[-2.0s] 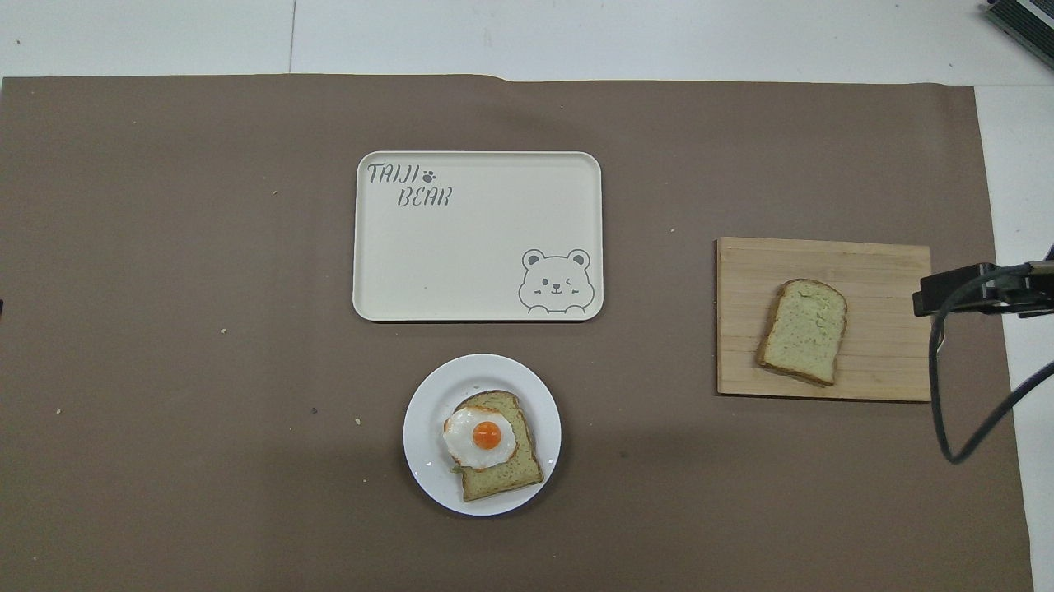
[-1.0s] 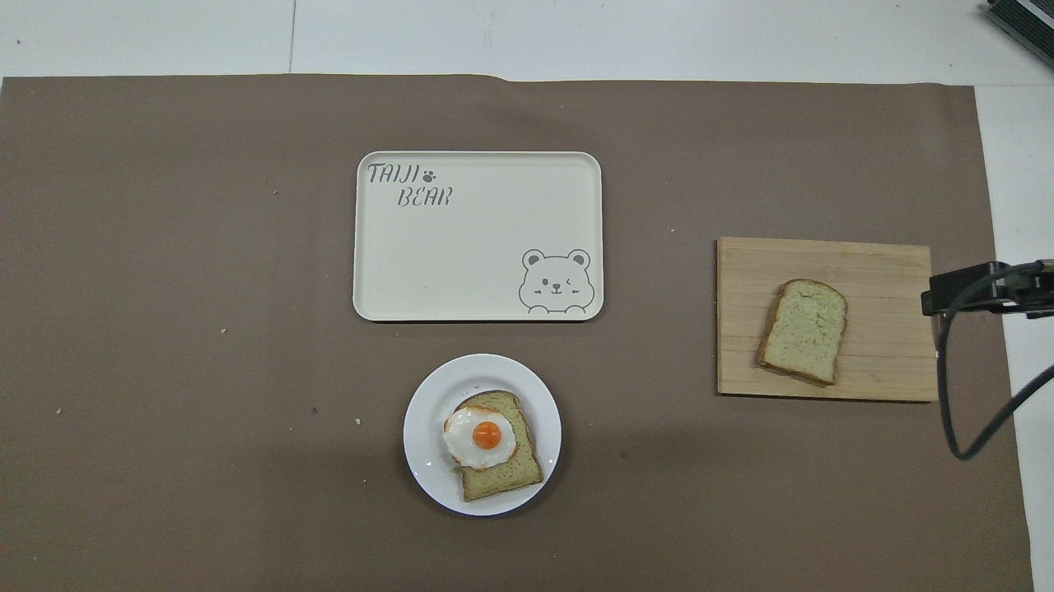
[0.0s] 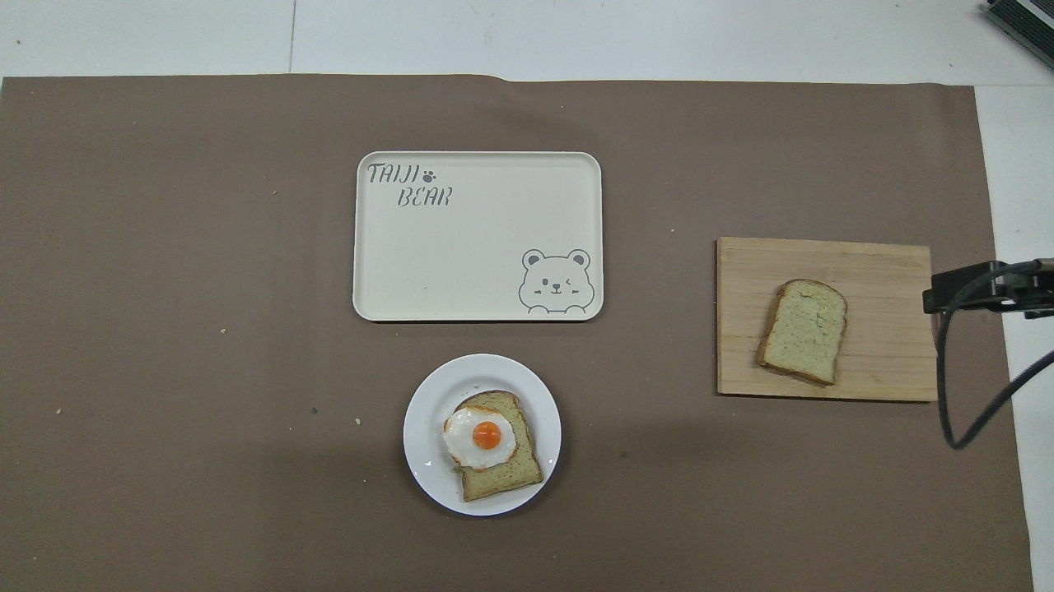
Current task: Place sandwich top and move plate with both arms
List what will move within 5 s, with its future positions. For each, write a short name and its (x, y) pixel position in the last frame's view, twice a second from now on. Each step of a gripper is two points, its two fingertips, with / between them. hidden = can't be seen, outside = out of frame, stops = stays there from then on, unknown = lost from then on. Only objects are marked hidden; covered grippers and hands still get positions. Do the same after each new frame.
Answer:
plain bread slice: (804, 331) (804, 331) (804, 331) (804, 331) (804, 331) (804, 331) (804, 331) (802, 327) (797, 316) (788, 314) (705, 325)
robot's right gripper: (1022, 302)/(927, 298) (1008, 294)/(921, 285) (934, 286)/(862, 277) (890, 292)/(831, 283) (875, 318)/(820, 309) (862, 329)/(811, 318) (846, 329)/(816, 322) (835, 326)/(823, 323) (831, 308)/(826, 308) (826, 301)/(820, 301) (735, 308)/(729, 309)

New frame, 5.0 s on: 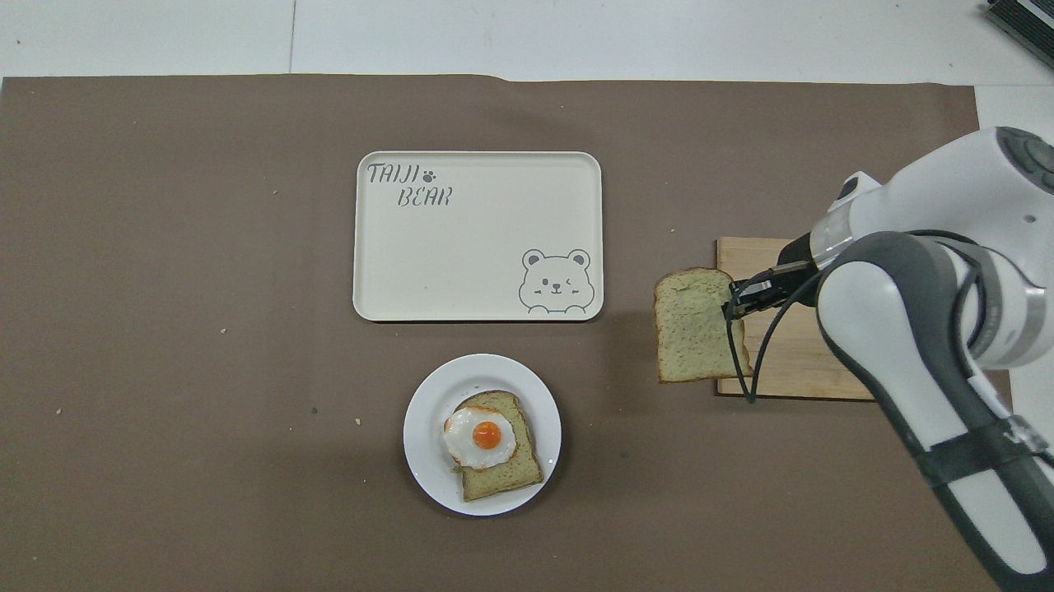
plain bread slice: (700, 326) (578, 362) (512, 407) (476, 441) stops
robot's left gripper: outside outside outside outside outside outside outside outside (18, 322)/outside (197, 339)/(134, 331) (317, 377)/(268, 372)
robot's right gripper: (729, 309)/(723, 310) (606, 345)/(599, 346) (543, 391)/(536, 392) (506, 429)/(500, 430) (503, 435)/(497, 436) (517, 425)/(490, 429) (577, 357)/(518, 366) (694, 304)/(629, 311) (787, 263)/(717, 261) (873, 253)/(794, 243) (984, 273)/(898, 252)

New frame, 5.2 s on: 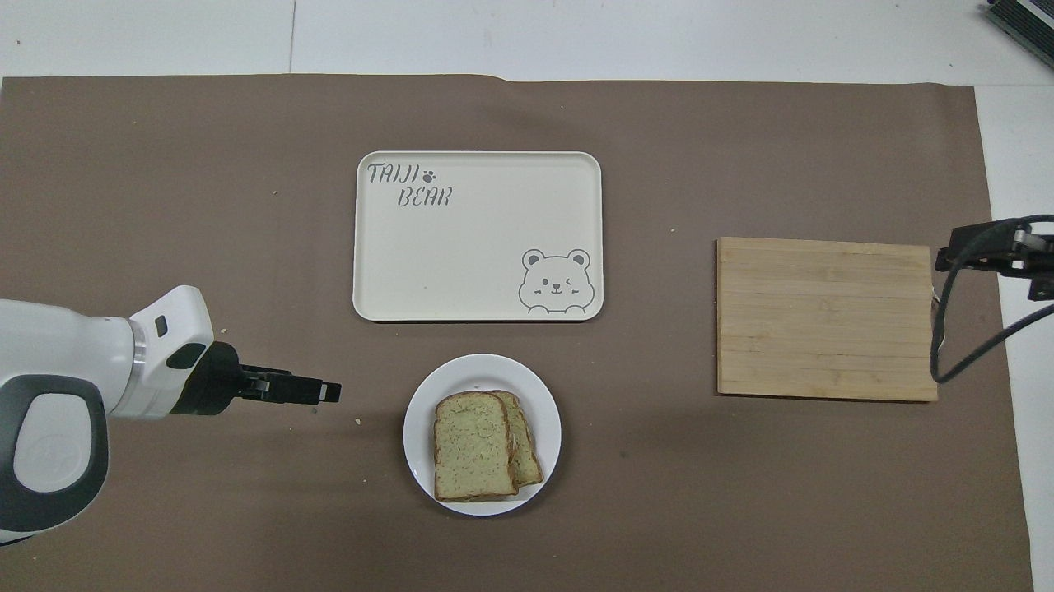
plain bread slice: (474, 446) (474, 446) (474, 446) (474, 446) (474, 446) (474, 446) (474, 446) (476, 446) (475, 442) (461, 403) (445, 333)
round white plate: (483, 434) (483, 434) (483, 434) (483, 434) (483, 434) (483, 434) (483, 434) (484, 435) (483, 430) (469, 390) (453, 318)
bread slice with fried egg: (494, 446) (494, 446) (494, 446) (494, 446) (494, 446) (494, 446) (494, 446) (496, 446) (495, 441) (483, 401) (470, 330)
robot's left gripper: (334, 390)/(290, 383) (382, 420)/(351, 412) (409, 430)/(386, 425) (415, 432)/(397, 431) (416, 439)/(401, 438) (418, 439)/(408, 438) (421, 442)/(412, 442) (431, 447)/(424, 447) (427, 447)/(427, 447) (411, 412)/(411, 412) (394, 332)/(394, 332)
robot's right gripper: (1025, 282)/(938, 256) (1035, 290)/(946, 267) (1046, 291)/(956, 275) (1044, 291)/(951, 280) (1044, 292)/(951, 283) (1044, 310)/(951, 301) outside/(960, 311) stops

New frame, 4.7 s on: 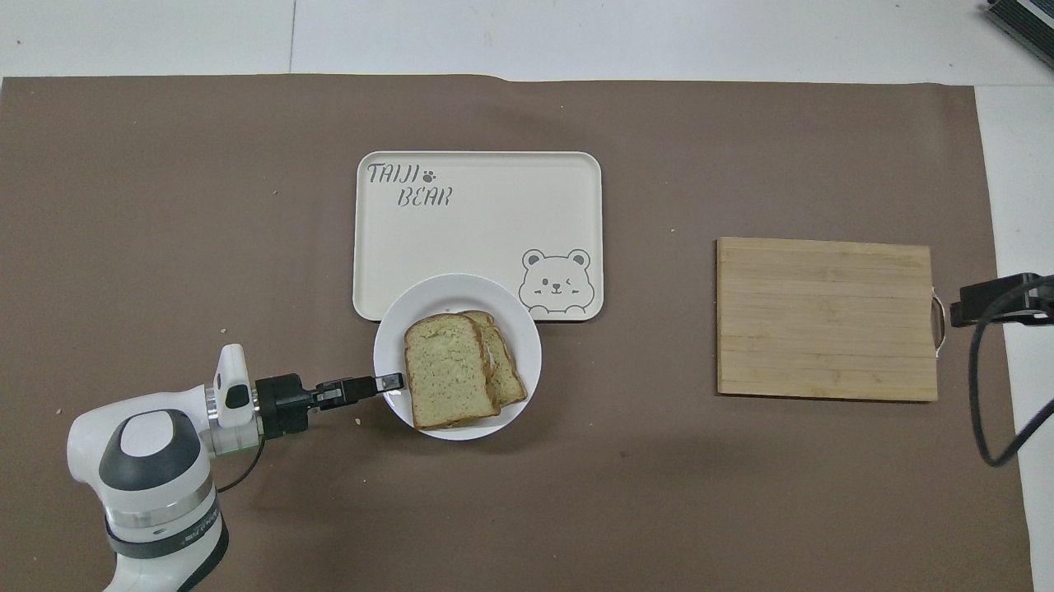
plain bread slice: (450, 372) (441, 296) (446, 256) (458, 252) (483, 252) stops
round white plate: (458, 357) (449, 281) (451, 245) (462, 242) (485, 242) (496, 244) stops
bread slice with fried egg: (474, 368) (466, 293) (468, 256) (476, 252) (498, 253) (510, 255) stops
robot's left gripper: (399, 375)/(399, 375) (393, 305)/(393, 306) (396, 266)/(396, 266) (403, 256)/(401, 257) (436, 260)/(435, 260) (449, 260)/(434, 266) (438, 250)/(400, 255) (373, 236)/(325, 231) (224, 212)/(165, 198) (49, 222)/outside outside

